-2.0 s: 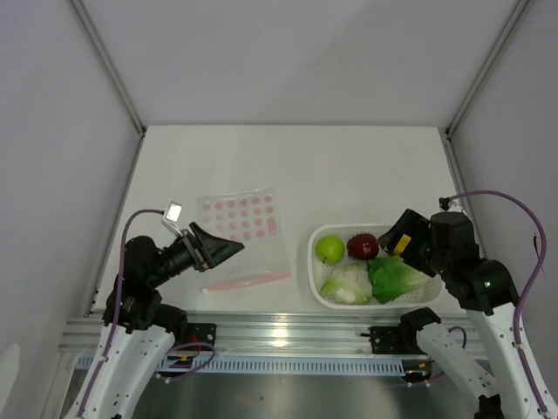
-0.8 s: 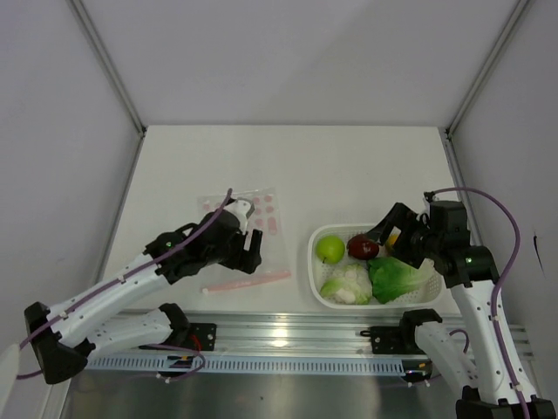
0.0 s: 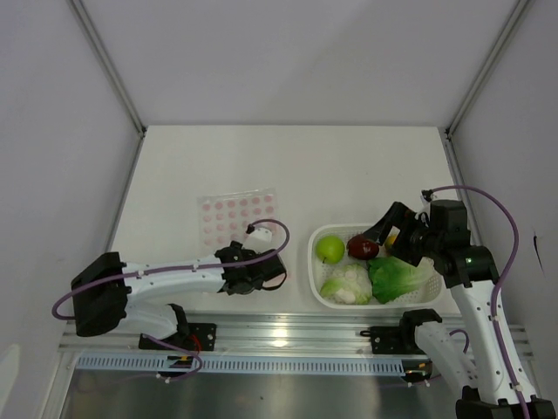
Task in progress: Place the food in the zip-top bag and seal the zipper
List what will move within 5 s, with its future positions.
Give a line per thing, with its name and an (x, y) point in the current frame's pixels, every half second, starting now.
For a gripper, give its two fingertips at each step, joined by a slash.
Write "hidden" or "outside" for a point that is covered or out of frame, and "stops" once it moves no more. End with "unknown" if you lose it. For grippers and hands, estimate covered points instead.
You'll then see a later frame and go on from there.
clear zip-top bag with pink dots: (243, 239) (243, 239) (242, 237) (243, 234) (255, 225) (258, 224) (257, 225) (256, 225) (258, 220) (248, 228) (251, 230)
robot's left gripper: (233, 268)/(253, 274) (234, 270)/(255, 276) (233, 273)/(252, 278) (244, 270)/(244, 270) (275, 217)/(275, 217) (280, 219)/(280, 219) (282, 218)/(282, 218) (275, 217)/(285, 220) (260, 210)/(260, 210) (241, 210)/(241, 210) (258, 225)/(258, 225)
robot's right gripper: (364, 234)/(387, 249) (364, 235)/(387, 249) (364, 235)/(387, 249) (364, 236)/(387, 250) (320, 233)/(344, 237) (291, 219)/(310, 223) (295, 220)/(295, 220) (286, 217)/(286, 217) (292, 213)/(292, 213) (290, 222)/(290, 222) (278, 218)/(298, 218)

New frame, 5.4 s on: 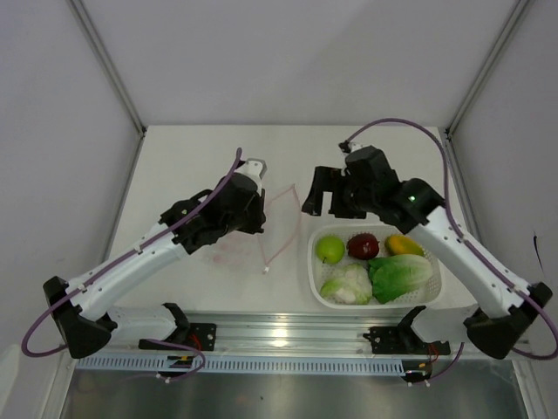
green lettuce: (399, 277) (399, 277) (399, 277) (399, 278) (398, 278) (397, 274) (387, 247) (334, 207) (308, 203) (302, 216) (302, 224)
robot's left gripper: (264, 218)/(264, 218) (267, 214)/(267, 214) (270, 214)/(270, 214) (272, 214)/(272, 214) (271, 215)/(271, 215) (270, 216)/(270, 216) (271, 217)/(271, 217) (276, 216)/(276, 216) (279, 218)/(279, 218) (279, 215)/(279, 215) (281, 212)/(281, 212)
robot's right gripper: (304, 207)/(334, 210) (395, 220)/(419, 247) (416, 255)/(429, 286) (406, 265)/(418, 293) (401, 264)/(411, 290) (404, 273)/(404, 274) (399, 244)/(400, 246) (343, 198)/(344, 199) (314, 195)/(315, 196) (311, 214)/(312, 214) (315, 221)/(316, 221)

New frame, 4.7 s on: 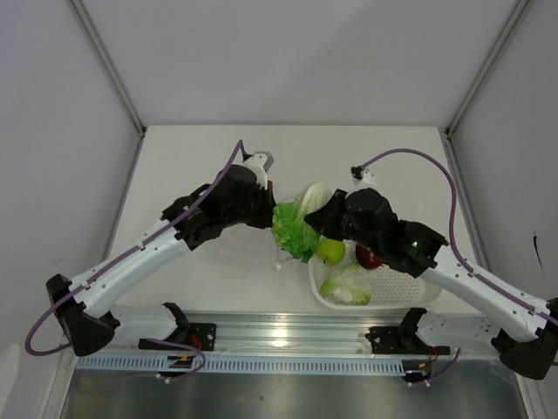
clear zip-top bag with pink dots: (256, 234) (253, 235) (250, 239) (253, 239) (254, 231) (262, 228) (261, 246) (258, 259) (253, 264) (262, 261) (274, 256)
green lettuce: (301, 222) (302, 223) (302, 213) (303, 210) (303, 198) (308, 197) (300, 202) (291, 235) (280, 250) (282, 249) (287, 246)
robot's left gripper: (281, 214)/(281, 214) (282, 213)/(282, 213) (283, 214)/(283, 214) (286, 216)/(286, 216) (289, 215)/(289, 215) (291, 218)/(291, 218) (290, 225)/(290, 225) (292, 229)/(292, 229) (296, 228)/(296, 228) (291, 231)/(291, 231) (290, 229)/(290, 229)
robot's right gripper: (310, 218)/(311, 218) (312, 222)/(314, 223) (309, 208)/(311, 208) (308, 205)/(310, 206) (306, 195)/(308, 195) (313, 196)/(315, 197) (301, 200)/(302, 201) (294, 236)/(295, 236) (281, 244)/(282, 243) (274, 234)/(292, 235) (305, 218)/(323, 218)

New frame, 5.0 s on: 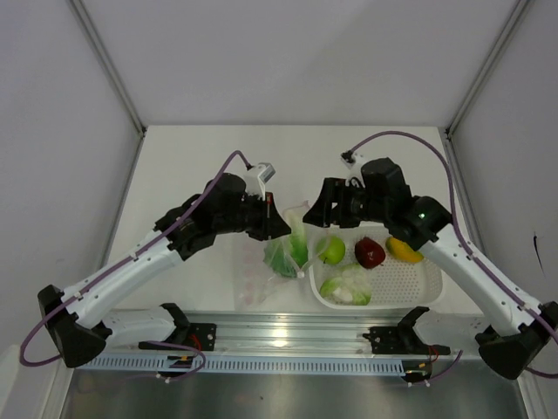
clear zip-top bag with pink dots: (275, 256) (274, 258) (274, 258) (290, 224) (283, 228) (270, 230) (267, 217) (266, 222) (270, 225) (278, 232) (278, 230)
green lettuce: (287, 246) (287, 250) (287, 251) (296, 223) (283, 227) (270, 233) (268, 237) (266, 244) (273, 247) (283, 249) (281, 250)
robot's left gripper: (290, 229)/(290, 229) (291, 231)/(291, 231) (291, 232)/(291, 232) (284, 226)/(284, 226) (270, 216)/(270, 216) (257, 210)/(257, 210) (261, 206)/(261, 206) (260, 218)/(260, 218) (250, 191)/(250, 191) (258, 219)/(258, 219) (260, 208)/(260, 208)
robot's right gripper: (305, 218)/(323, 218) (317, 231)/(332, 231) (315, 239)/(324, 239) (297, 207)/(297, 207) (288, 206)/(288, 206) (282, 213)/(282, 213) (273, 202)/(273, 202) (277, 210)/(277, 210) (273, 199)/(273, 199) (270, 220)/(280, 217) (285, 204)/(316, 196)

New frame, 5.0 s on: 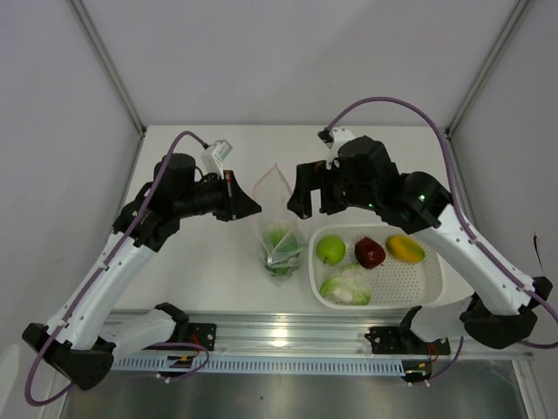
green lettuce: (281, 250) (274, 255) stops
white cauliflower with pale leaves: (346, 285) (346, 285) (346, 285) (346, 289) (343, 287) (346, 280) (358, 232) (318, 191) (291, 179) (294, 196) (299, 209)
robot's left gripper: (260, 208)/(260, 208) (261, 207)/(261, 207) (262, 209)/(262, 209) (263, 210)/(263, 210) (263, 211)/(263, 211) (263, 212)/(263, 212) (265, 210)/(265, 210) (270, 214)/(270, 214) (272, 213)/(272, 213) stops
robot's right gripper: (290, 204)/(321, 195) (341, 239)/(374, 242) (352, 268)/(379, 285) (351, 285)/(375, 305) (343, 279)/(362, 296) (352, 279)/(353, 280) (363, 228)/(368, 231) (312, 190)/(319, 191) (295, 181)/(303, 181) (299, 206)/(309, 206) (293, 206)/(303, 205)

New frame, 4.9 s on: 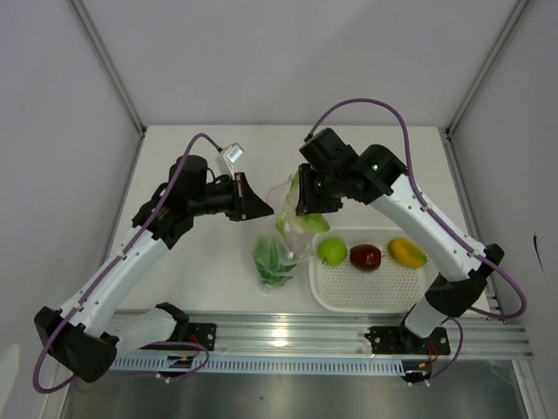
clear zip-top bag with pink dots: (281, 237) (280, 237) (279, 237) (280, 241) (277, 242) (278, 239) (276, 241) (276, 239) (279, 235) (287, 224) (287, 230)
green lettuce: (274, 258) (273, 258) (273, 258) (272, 260) (266, 263) (268, 261) (264, 263) (263, 263) (268, 260) (287, 248) (285, 257)
white cauliflower with pale leaves: (301, 209) (291, 208) (286, 218) (291, 233) (287, 236) (286, 232) (280, 245) (280, 246) (284, 244) (295, 234) (290, 243)
robot's left gripper: (273, 211)/(273, 211) (274, 210)/(274, 210) (275, 208)/(275, 208) (275, 215)/(275, 215) (275, 212)/(275, 212) (273, 212)/(273, 212) (272, 213)/(272, 213) (272, 213)/(272, 213) (271, 215)/(271, 215) (262, 213)/(262, 213) (264, 213)/(264, 213)
robot's right gripper: (300, 211)/(311, 211) (286, 206)/(296, 207) (279, 212)/(290, 214) (284, 231)/(295, 230) (278, 231)/(287, 230) (271, 216)/(297, 216) (274, 214)/(305, 213) (309, 215)/(333, 215) (302, 225)/(302, 225) (309, 204)/(309, 204) (301, 211)/(308, 210)

